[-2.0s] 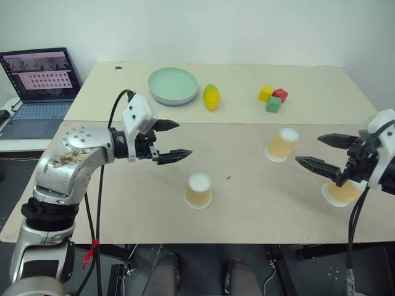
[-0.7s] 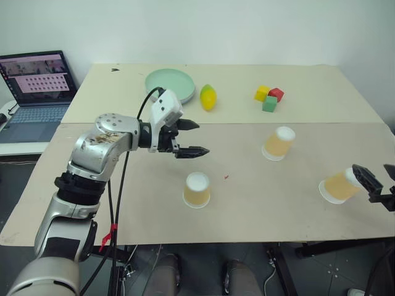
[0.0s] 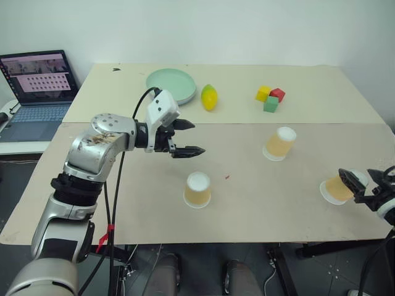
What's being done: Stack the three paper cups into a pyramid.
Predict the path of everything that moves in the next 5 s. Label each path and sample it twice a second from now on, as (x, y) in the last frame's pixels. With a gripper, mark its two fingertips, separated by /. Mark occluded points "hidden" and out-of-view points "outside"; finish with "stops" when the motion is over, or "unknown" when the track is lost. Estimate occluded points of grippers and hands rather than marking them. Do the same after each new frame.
orange paper cup: (343, 187) (343, 187) (338, 181) (295, 162) (241, 162) (221, 157) (211, 155) (209, 155) stops
right gripper: (339, 169)/(367, 170) (335, 174)/(360, 174) (332, 169)/(355, 167) (287, 154)/(308, 145) (231, 157)/(247, 145) (210, 152)/(226, 139) (200, 148)/(217, 134) (219, 146)/(237, 134) (252, 146)/(272, 136) (276, 142)/(296, 135) (267, 138)/(286, 130)

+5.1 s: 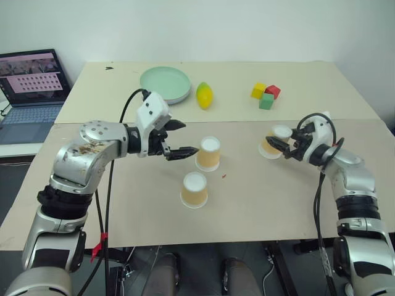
orange paper cup: (275, 142) (263, 147) (235, 162) (231, 160) (229, 159) (229, 159) (229, 159) (231, 159) stops
orange paper cup: (196, 190) (196, 190) (196, 190) (196, 190) (196, 190) (196, 190) (196, 190) (197, 189) (198, 188) (201, 186) (203, 185)
left gripper: (199, 149)/(186, 125) (199, 151)/(187, 126) (201, 151)/(188, 126) (199, 150)/(186, 126) (198, 149)/(185, 125) (200, 150)/(186, 125) (184, 169)/(175, 144) (183, 189)/(174, 162) (190, 195)/(180, 170) (199, 193)/(189, 169) (207, 190)/(197, 166)
right gripper: (265, 137)/(285, 129) (257, 143)/(272, 134) (230, 161)/(244, 146) (223, 158)/(238, 143) (218, 155)/(234, 140) (235, 132)/(249, 120) (266, 175)/(276, 156) (261, 179)/(269, 160) (257, 174)/(266, 155) (256, 171)/(266, 152) (256, 170)/(267, 150)

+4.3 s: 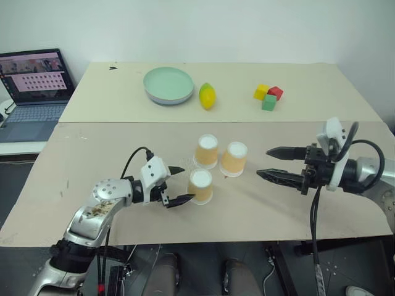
orange paper cup: (200, 187) (202, 185) (205, 184) (210, 179) (223, 161) (223, 128) (226, 121) (228, 126) (227, 132) stops
left gripper: (196, 195)/(185, 170) (204, 191)/(194, 167) (212, 188)/(203, 165) (220, 182)/(211, 159) (236, 162)/(225, 138) (238, 127)/(226, 104) (240, 119)/(230, 97) (242, 125)/(232, 103) (241, 132)/(232, 110) (236, 133)/(225, 110) (204, 137)/(189, 117)
right gripper: (256, 172)/(265, 152) (256, 170)/(267, 151) (257, 169)/(268, 149) (256, 167)/(268, 148) (254, 164)/(265, 145) (247, 166)/(260, 147) (244, 168)/(257, 151) (245, 169)/(258, 151) (246, 169)/(259, 152) (251, 168)/(265, 152) (269, 165)/(286, 151)

